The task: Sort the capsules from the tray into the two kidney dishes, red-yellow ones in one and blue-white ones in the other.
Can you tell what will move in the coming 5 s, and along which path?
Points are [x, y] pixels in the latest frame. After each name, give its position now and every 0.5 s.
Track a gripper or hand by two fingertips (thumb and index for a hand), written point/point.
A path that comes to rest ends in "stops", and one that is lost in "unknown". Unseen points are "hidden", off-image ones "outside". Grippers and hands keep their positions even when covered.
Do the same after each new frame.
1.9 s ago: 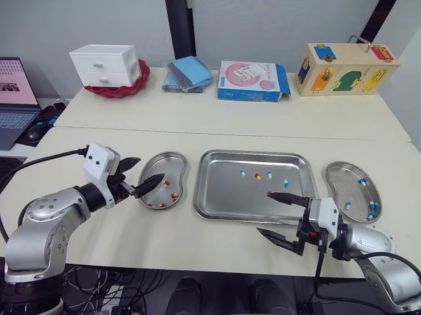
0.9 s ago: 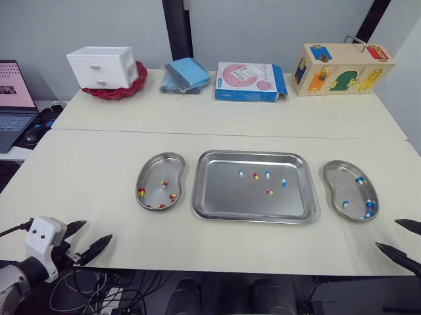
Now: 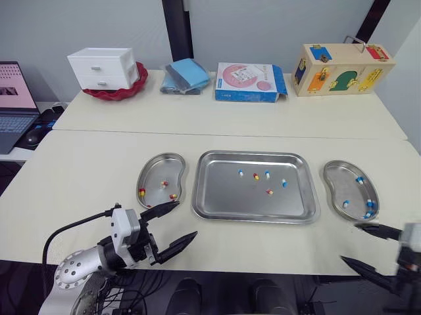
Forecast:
blue-white capsule: [241, 173] [241, 173] [241, 173] hidden [290, 180] hidden hidden hidden [352, 205] stops
left gripper: [180, 202]/[197, 232] [189, 198]/[207, 227] [192, 197]/[210, 226] [190, 200]/[208, 229] [194, 206]/[209, 239] [193, 206]/[206, 240] [184, 200]/[199, 231] [162, 202]/[180, 227] [87, 228]/[111, 245] [92, 227]/[115, 245] [119, 217]/[140, 237]
right gripper: [354, 225]/[340, 256] [278, 186]/[266, 205] [247, 168]/[236, 177] [244, 170]/[237, 175] [272, 175]/[269, 178] [311, 179]/[302, 184] [342, 182]/[323, 191] [371, 191]/[346, 205] [391, 225]/[376, 250] [384, 222]/[368, 248] [349, 217]/[334, 245]
human hand: outside outside outside outside outside outside outside outside [9, 125]/[22, 123] [22, 126]/[34, 121] [22, 126]/[34, 122]

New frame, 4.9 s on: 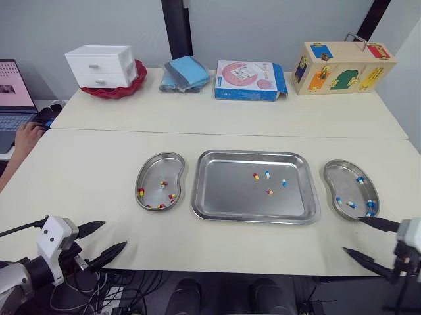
red-yellow capsule: [270, 192] [270, 192] [270, 192] [270, 192] [270, 192] hidden hidden hidden hidden [157, 168] [157, 168]
left gripper: [105, 222]/[127, 242] [172, 196]/[193, 217] [240, 171]/[259, 191] [268, 180]/[282, 196] [273, 185]/[285, 198] [277, 190]/[284, 198] [259, 190]/[263, 194] [210, 182]/[214, 185] [161, 174]/[166, 176] [142, 167]/[161, 174] [150, 169]/[170, 180]
right gripper: [357, 218]/[342, 247] [317, 211]/[301, 240] [317, 211]/[297, 236] [317, 217]/[295, 239] [315, 217]/[293, 239] [313, 216]/[291, 237] [304, 213]/[284, 236] [282, 206]/[269, 234] [261, 198]/[253, 233] [258, 196]/[250, 231] [258, 197]/[250, 231]
human hand: [20, 127]/[32, 122] [29, 124]/[40, 119] [24, 127]/[36, 123] stops

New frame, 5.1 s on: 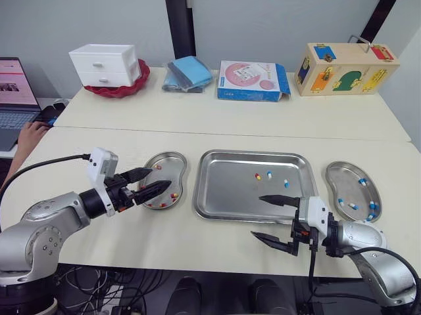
left gripper: [153, 169]/[172, 181] [153, 159]/[173, 179] [137, 162]/[159, 183] [95, 185]/[121, 198] [86, 201]/[112, 212] [87, 216]/[111, 227] [113, 214]/[136, 229] [136, 201]/[156, 220] [224, 160]/[241, 182] [248, 163]/[261, 179] [255, 167]/[267, 182]
right gripper: [259, 198]/[251, 231] [260, 198]/[251, 231] [283, 199]/[272, 230] [339, 201]/[323, 227] [367, 208]/[350, 233] [388, 217]/[371, 242] [356, 223]/[339, 253] [308, 205]/[289, 230] [303, 212]/[284, 236] [299, 209]/[278, 231] [297, 208]/[276, 230]

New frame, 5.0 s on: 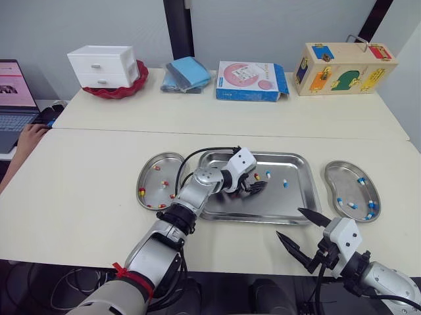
red-yellow capsule: [257, 177] [257, 177] [256, 176] [243, 171] [219, 168] [166, 175] [163, 195] [164, 200] stops
left gripper: [255, 167]/[267, 182] [255, 167]/[267, 182] [257, 170]/[263, 179] [244, 167]/[250, 174] [221, 164]/[226, 170] [166, 172]/[173, 176] [144, 170]/[165, 179] [105, 190]/[132, 201] [80, 218]/[107, 230] [108, 226]/[132, 246] [169, 212]/[185, 242]
right gripper: [297, 208]/[276, 230] [297, 209]/[276, 230] [297, 209]/[276, 231] [295, 208]/[275, 231] [288, 204]/[270, 231] [256, 192]/[247, 225] [250, 191]/[242, 225] [303, 194]/[291, 223] [365, 205]/[349, 229] [389, 220]/[371, 242] [378, 235]/[361, 261]

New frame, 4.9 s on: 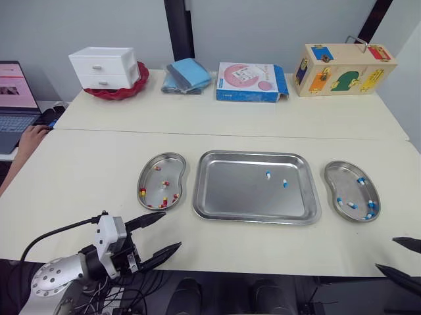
blue-white capsule: [268, 175] [268, 175] [268, 175] hidden hidden [341, 178] [354, 189] [342, 198] stops
left gripper: [166, 213]/[182, 242] [184, 211]/[197, 243] [191, 206]/[205, 238] [196, 201]/[211, 233] [203, 203]/[215, 239] [211, 206]/[217, 248] [216, 204]/[221, 249] [198, 201]/[207, 240] [132, 208]/[151, 231] [153, 210]/[168, 237] [176, 209]/[190, 239]
right gripper: [392, 239]/[375, 264] [320, 219]/[304, 249] [289, 184]/[274, 197] [271, 172]/[263, 178] [296, 174]/[291, 179] [329, 175]/[325, 179] [361, 184]/[354, 188] [373, 187]/[351, 194] [377, 206]/[356, 227] [383, 224]/[367, 248] [368, 228]/[353, 254]

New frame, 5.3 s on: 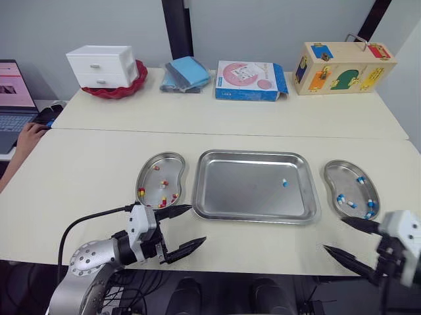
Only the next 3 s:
blue-white capsule: [285, 183] [285, 183] [285, 183] [285, 183] hidden hidden [346, 195]
left gripper: [192, 206]/[207, 237] [198, 205]/[212, 236] [204, 204]/[217, 236] [207, 206]/[220, 239] [218, 208]/[225, 249] [225, 202]/[230, 246] [224, 195]/[232, 236]
right gripper: [341, 219]/[323, 245] [312, 195]/[295, 210] [289, 177]/[275, 183] [290, 179]/[286, 183] [313, 174]/[310, 177] [362, 178]/[352, 181] [372, 179]/[345, 184]

